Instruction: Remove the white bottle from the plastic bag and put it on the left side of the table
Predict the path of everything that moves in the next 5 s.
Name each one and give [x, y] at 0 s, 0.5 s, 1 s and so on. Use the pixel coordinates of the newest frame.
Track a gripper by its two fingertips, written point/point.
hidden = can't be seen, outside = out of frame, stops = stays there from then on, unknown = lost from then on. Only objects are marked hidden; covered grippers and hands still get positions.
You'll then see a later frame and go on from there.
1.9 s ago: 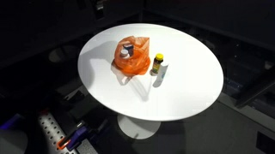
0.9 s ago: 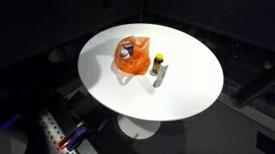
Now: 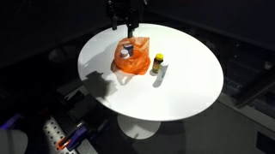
black two-finger gripper: [114, 30]/[130, 37] [116, 31]/[132, 39] [118, 39]/[133, 46] [118, 46]/[132, 53] [118, 49]/[132, 55] [119, 49]/[133, 55] [122, 47]/[136, 53] [122, 49]/[137, 55] [122, 50]/[134, 55] [123, 51]/[132, 55] [121, 50]/[129, 53]

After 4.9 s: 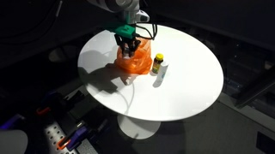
white-capped bottle: [128, 57] [122, 49] [115, 41] [111, 36] [110, 37] [106, 38] [106, 41] [108, 43] [109, 45] stops
black two-finger gripper: [123, 52]/[130, 56] [117, 44]/[124, 47] [111, 35]/[118, 38] [106, 30]/[114, 32] [105, 31]/[113, 33] [101, 32]/[109, 34] [101, 36]/[109, 36] [103, 38]/[111, 38] [102, 38]/[114, 38] [100, 32]/[116, 33] [101, 26]/[116, 30]

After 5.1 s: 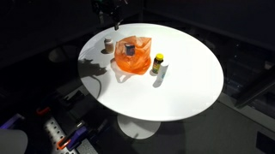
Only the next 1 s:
black two-finger gripper: [102, 24]/[116, 30] [94, 17]/[110, 24] [86, 10]/[104, 19]

